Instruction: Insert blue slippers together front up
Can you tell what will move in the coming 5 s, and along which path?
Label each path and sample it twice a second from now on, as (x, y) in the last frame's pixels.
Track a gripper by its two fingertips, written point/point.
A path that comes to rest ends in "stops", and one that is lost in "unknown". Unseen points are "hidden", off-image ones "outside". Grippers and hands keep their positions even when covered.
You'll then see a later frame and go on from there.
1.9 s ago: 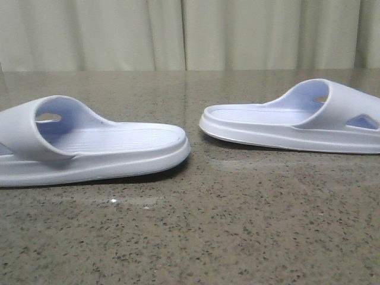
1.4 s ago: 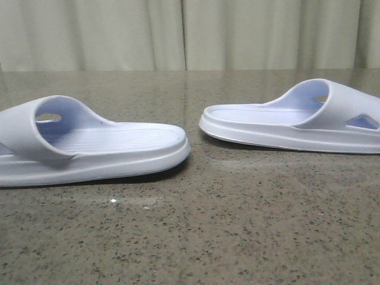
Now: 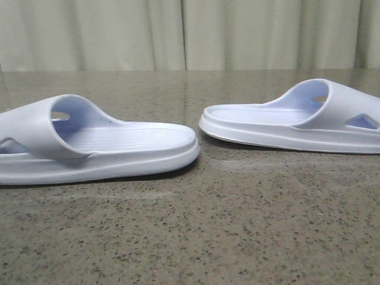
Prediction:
pale blue slipper: (83, 145) (83, 140) (85, 103) (86, 75) (84, 70) (83, 66) stops
pale blue slipper: (307, 121) (307, 121) (307, 121) (307, 121) (307, 121) (307, 121) (307, 121) (307, 121) (306, 121) (303, 117) (301, 93)

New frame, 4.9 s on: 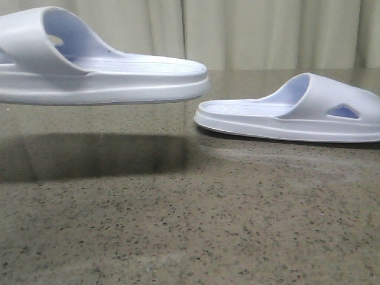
pale blue slipper: (83, 67) (83, 68) (85, 61) (94, 51) (105, 23) (109, 15) (100, 25) (86, 38) (76, 45) (69, 53) (67, 53)
pale blue slipper: (300, 113) (305, 16) (264, 0) (211, 0) (190, 0) hidden (194, 0) (186, 9) (171, 19) (156, 30) (153, 34)
right gripper: outside outside outside outside outside outside outside (277, 4)/(288, 21) (261, 7)/(274, 25) (240, 17)/(256, 33) (236, 25)/(254, 46)

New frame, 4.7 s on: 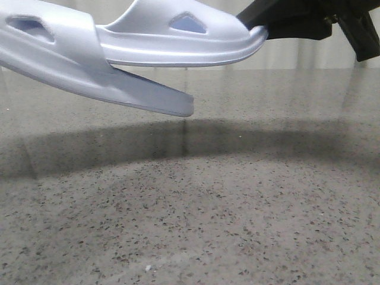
pale blue slipper: (66, 57) (69, 50) (84, 38) (107, 59) (121, 109) (133, 106) (142, 115) (143, 125) stops
pale blue slipper: (151, 36) (155, 33) (166, 17) (194, 29) (215, 81) (223, 81) (225, 86) (223, 96) stops
left gripper: outside outside outside outside (27, 87)/(16, 113) (51, 80)/(39, 103) (62, 98)/(51, 120) (73, 94)/(53, 140) (64, 80)/(35, 119) outside outside
right gripper: (234, 23)/(250, 37) (238, 27)/(257, 52) (240, 29)/(262, 60) outside outside outside outside outside outside outside outside

